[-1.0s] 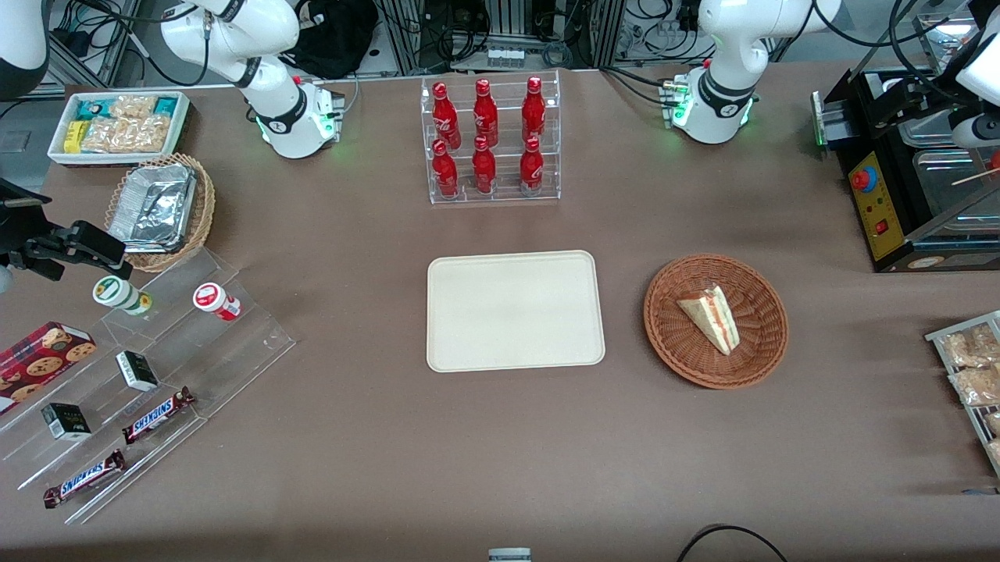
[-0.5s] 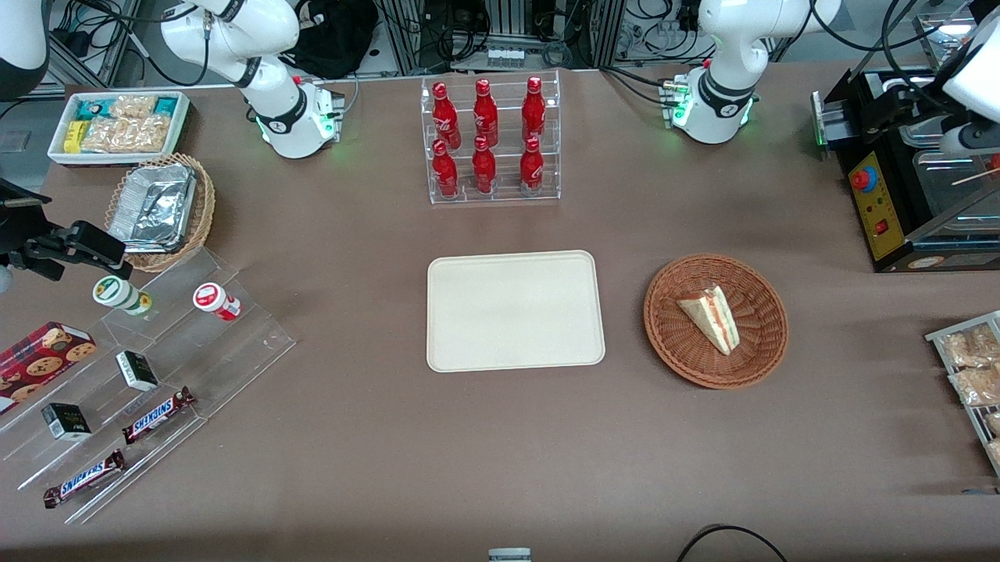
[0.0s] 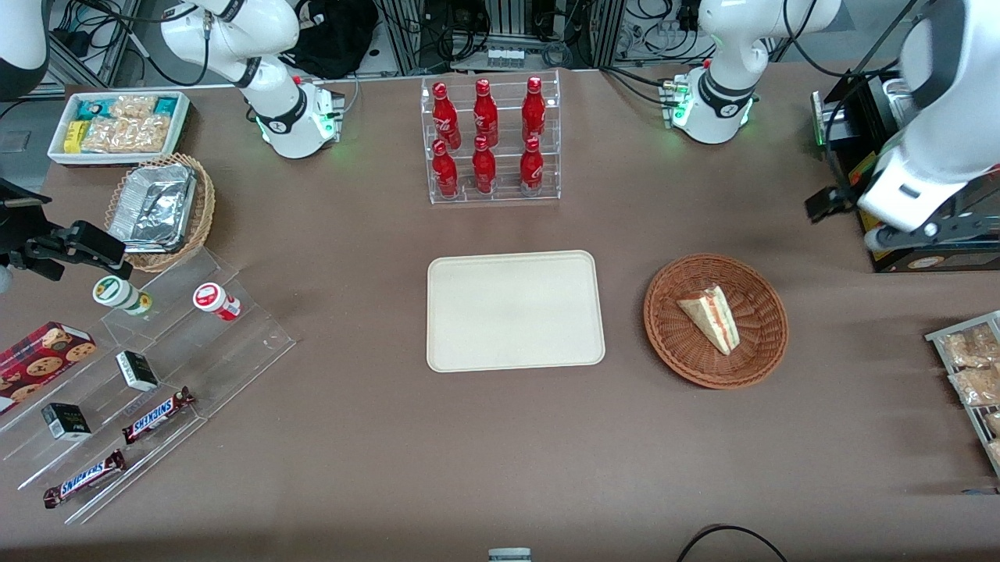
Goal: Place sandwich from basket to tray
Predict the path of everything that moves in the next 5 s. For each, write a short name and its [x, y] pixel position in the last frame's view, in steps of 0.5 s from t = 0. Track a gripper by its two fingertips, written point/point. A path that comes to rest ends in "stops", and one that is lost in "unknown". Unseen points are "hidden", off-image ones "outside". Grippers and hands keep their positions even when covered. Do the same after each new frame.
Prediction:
triangular sandwich: [711, 318] [711, 318] [711, 318] [711, 318] [712, 317] [714, 314] [715, 311] [716, 305] [621, 307] [573, 306] [530, 305]
gripper: [814, 219]/[872, 209] [755, 270]/[793, 244] [715, 295]/[747, 267] [706, 308]/[737, 281] [699, 314]/[729, 287] [693, 316]/[718, 295] [707, 298]/[714, 293] [710, 284]/[717, 279] [613, 280]/[620, 277] [536, 298]/[543, 297] [518, 288]/[525, 287]

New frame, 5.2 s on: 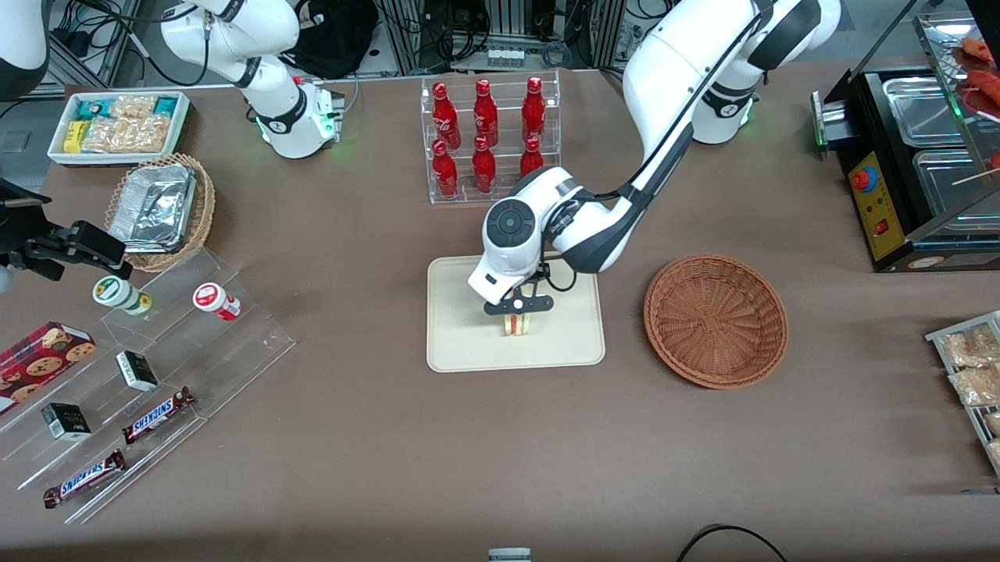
gripper: [513, 284]/[520, 284] [507, 287]/[515, 287] [494, 289]/[525, 286] [487, 285]/[531, 278] [555, 276]/[606, 261] [696, 217]/[756, 200] [823, 136]/[891, 125] [856, 139]/[927, 133] [860, 157]/[933, 152] [853, 153]/[925, 149] [868, 143]/[942, 136]

